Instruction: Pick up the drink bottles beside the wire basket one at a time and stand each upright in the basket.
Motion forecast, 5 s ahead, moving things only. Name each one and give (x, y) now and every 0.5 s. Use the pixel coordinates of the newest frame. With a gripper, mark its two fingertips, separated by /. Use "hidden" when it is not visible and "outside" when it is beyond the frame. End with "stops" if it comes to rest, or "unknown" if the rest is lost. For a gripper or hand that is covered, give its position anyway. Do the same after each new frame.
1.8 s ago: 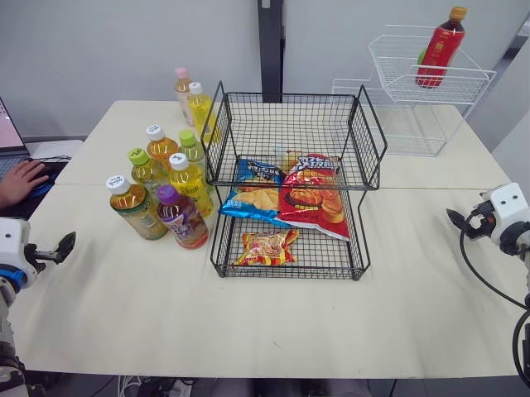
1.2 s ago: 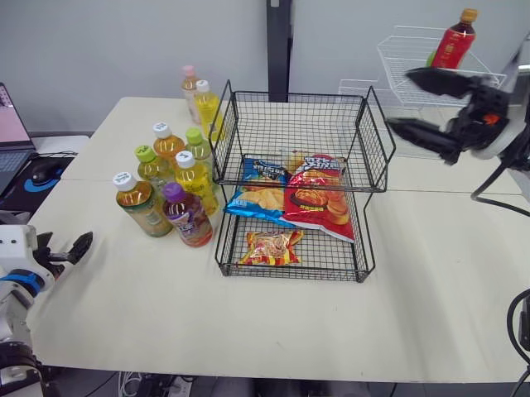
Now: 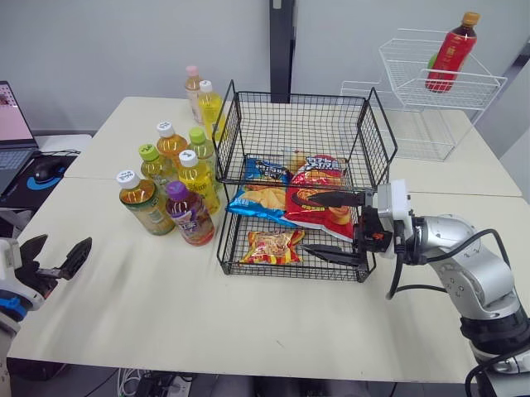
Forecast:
white-capped tea bottle with green label: (147, 205) (147, 205) (147, 205) (147, 205) (146, 204) (113, 156) (139, 93) (278, 57) (346, 87) (354, 94) (351, 93)
left gripper: (48, 235)/(91, 237) (72, 214)/(113, 220) (96, 192)/(134, 202) (119, 171)/(156, 184) (122, 171)/(147, 179) (81, 110)/(105, 120) (111, 35)/(133, 46) (281, 6)/(295, 8) (354, 30)/(370, 49) (359, 26)/(387, 46) (286, 0)/(308, 0)
right gripper: (301, 246)/(307, 198) (299, 246)/(306, 196) (298, 246)/(305, 194) (296, 246)/(304, 192) (297, 244)/(305, 192) (300, 239)/(310, 186) (311, 221)/(329, 172) (330, 190)/(364, 148) (340, 170)/(383, 134) (340, 170)/(383, 134) (326, 177)/(365, 137)

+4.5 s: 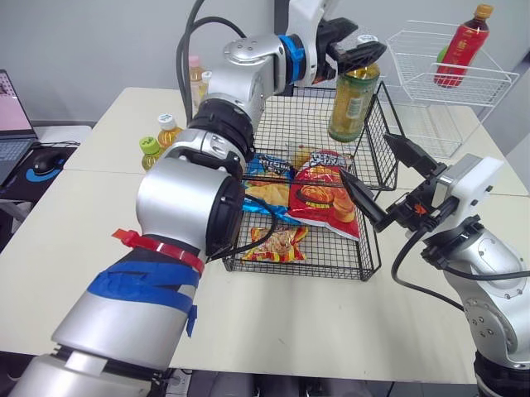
white-capped tea bottle with green label: (354, 94) (351, 93) (348, 94) (356, 98) (359, 99) (358, 96) (356, 95) (353, 94) (366, 95) (356, 92) (355, 92)
green-capped bright green tea bottle: (163, 170) (161, 170) (159, 171) (170, 168) (174, 166) (171, 167) (169, 167) (143, 153) (163, 0) (283, 39) (312, 78)
white-capped orange drink bottle: (178, 145) (176, 146) (174, 147) (184, 146) (187, 145) (185, 144) (183, 145) (178, 144) (190, 141) (179, 142) (179, 142)
purple-capped iced tea bottle: (191, 211) (190, 211) (188, 212) (197, 209) (199, 207) (197, 208) (195, 208) (191, 208) (202, 204) (193, 208) (192, 208)
white-capped yellow drink bottle: (201, 179) (200, 179) (198, 180) (206, 178) (208, 176) (207, 176) (205, 177) (201, 177) (212, 174) (203, 176) (202, 176)
green-capped pale green drink bottle: (208, 151) (206, 152) (203, 154) (213, 152) (216, 151) (213, 151) (212, 151) (208, 151) (219, 149) (209, 150) (209, 150)
left gripper: (359, 26)/(387, 46) (286, 0)/(308, 0) (83, 79)/(124, 83) (65, 185)/(108, 187) (81, 168)/(126, 172) (131, 134)/(166, 140) (155, 136)/(178, 143) (121, 117)/(144, 122) outside outside (315, 19)/(337, 32)
right gripper: (340, 170)/(383, 134) (326, 177)/(365, 137) (295, 210)/(310, 159) (281, 216)/(290, 162) (280, 211)/(293, 160) (279, 194)/(302, 146) (281, 199)/(303, 150) (281, 196)/(305, 148) (296, 165)/(330, 121) (311, 158)/(353, 120) (315, 160)/(360, 124)

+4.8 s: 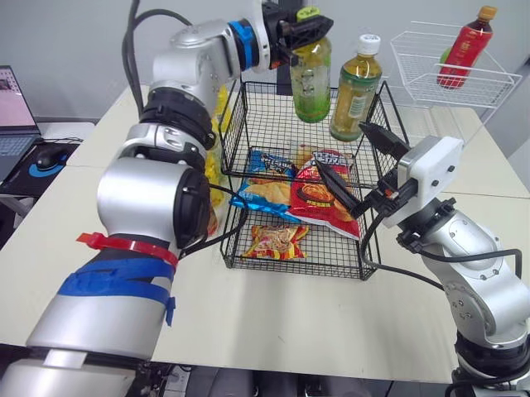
green-capped bright green tea bottle: (311, 70) (315, 89) (316, 91) (318, 92) (322, 93) (319, 92) (315, 90) stops
white-capped orange drink bottle: (179, 142) (179, 142) (181, 143) (185, 144) (190, 143) (186, 143) (182, 144) (182, 144) (140, 102) (172, 51) (222, 34)
left gripper: (316, 11)/(334, 22) (314, 32)/(342, 47) (158, 86)/(198, 98) (41, 150)/(89, 157) (82, 153)/(125, 157) (132, 118)/(168, 123) (161, 115)/(192, 120) (166, 116)/(187, 120) (114, 62)/(137, 70) outside outside
right gripper: (315, 160)/(359, 124) (316, 160)/(361, 124) (293, 184)/(323, 140) (274, 201)/(292, 151) (273, 196)/(293, 148) (276, 192)/(299, 146) (278, 191)/(304, 145) (280, 190)/(306, 144) (279, 181)/(306, 135) (280, 165)/(312, 121) (283, 154)/(320, 112)

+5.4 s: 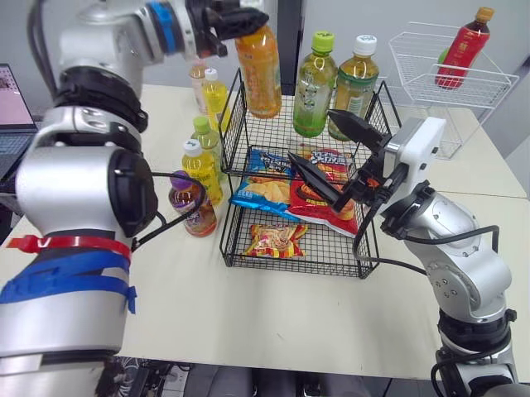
white-capped tea bottle with green label: (354, 92) (354, 92) (356, 95) (359, 98) (357, 98) (356, 97) (355, 97) (360, 95) (365, 93) (363, 89) (361, 88)
green-capped bright green tea bottle: (315, 88) (315, 88) (318, 90) (321, 93) (320, 93) (319, 93) (318, 93) (322, 91) (325, 88) (322, 85) (319, 84)
white-capped orange drink bottle: (258, 61) (275, 84) (280, 86) (285, 88) (284, 88) (283, 88) (282, 88) (285, 85) (287, 83) (284, 80) (281, 79)
purple-capped iced tea bottle: (193, 206) (193, 206) (197, 204) (201, 203) (202, 203) (201, 203) (200, 203) (160, 152) (167, 71) (273, 72) (342, 108)
left gripper: (250, 4)/(269, 17) (264, 26)/(287, 42) (192, 114)/(221, 129) (120, 202)/(156, 217) (140, 187)/(179, 196) (172, 170)/(210, 179) (185, 169)/(209, 175) (137, 98)/(162, 109) (99, 45)/(128, 61) (330, 41)/(347, 60) (355, 46)/(373, 70)
right gripper: (288, 152)/(328, 112) (291, 151)/(331, 112) (280, 187)/(305, 141) (270, 224)/(278, 170) (268, 227)/(276, 174) (270, 223)/(280, 170) (271, 216)/(285, 163) (275, 201)/(293, 150) (291, 176)/(319, 130) (324, 164)/(365, 127) (341, 166)/(389, 133)

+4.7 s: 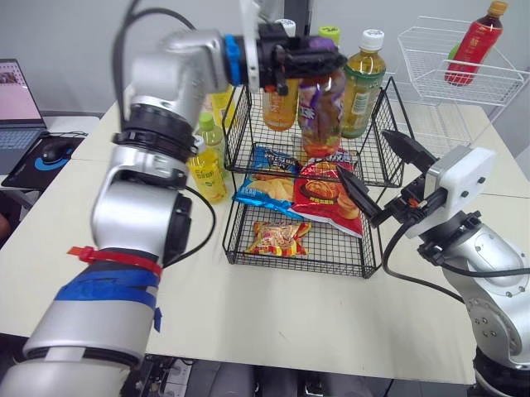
white-capped tea bottle with green label: (361, 88) (360, 88) (352, 87) (348, 87) (357, 95) (357, 95) (356, 94) (357, 92) (363, 92) (363, 90) (358, 88)
green-capped bright green tea bottle: (320, 84) (319, 84) (312, 84) (308, 85) (319, 90) (320, 89) (319, 88) (319, 87) (324, 87) (323, 85) (318, 84)
purple-capped iced tea bottle: (320, 103) (356, 112) (350, 113) (347, 113) (356, 119) (357, 118) (357, 117) (358, 116) (362, 116) (362, 113) (356, 112)
white-capped yellow drink bottle: (207, 170) (206, 170) (201, 172) (200, 173) (210, 172) (211, 172) (208, 171) (203, 168) (171, 80) (226, 43) (295, 86)
left gripper: (330, 41)/(347, 60) (373, 49)/(391, 77) (295, 16)/(319, 41) (151, 97)/(188, 114) (121, 182)/(164, 190) (155, 148)/(195, 154) (182, 133)/(216, 144) (182, 131)/(207, 137) outside (273, 0)/(294, 0) (299, 26)/(318, 39)
right gripper: (336, 165)/(382, 131) (344, 166)/(393, 134) (314, 180)/(355, 142) (282, 198)/(306, 151) (265, 200)/(284, 152) (264, 195)/(286, 147) (265, 192)/(290, 144) (267, 187)/(294, 141) (276, 174)/(307, 130) (295, 158)/(334, 118) (314, 152)/(360, 117)

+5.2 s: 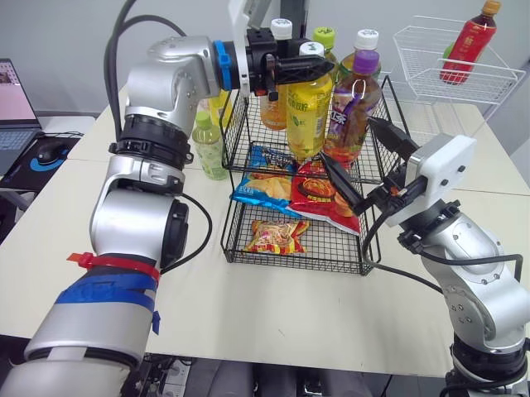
green-capped pale green drink bottle: (210, 146) (205, 148) (213, 148) (218, 148) (217, 148) (217, 148) (216, 148) (191, 118) (216, 42) (258, 81) (269, 98)
left gripper: (316, 43)/(335, 65) (272, 8)/(297, 32) (173, 133)/(210, 146) (129, 184)/(170, 190) (166, 124)/(203, 131) (200, 113)/(229, 121) (203, 116)/(225, 122) (171, 81)/(192, 88) outside (262, 36)/(282, 56) (235, 23)/(261, 44)
right gripper: (320, 151)/(368, 118) (310, 163)/(354, 126) (280, 190)/(307, 145) (264, 202)/(284, 154) (269, 191)/(295, 145) (274, 189)/(301, 144) (275, 187)/(303, 142) (280, 176)/(311, 132) (284, 166)/(319, 126) (288, 163)/(326, 126) (290, 163)/(329, 126)

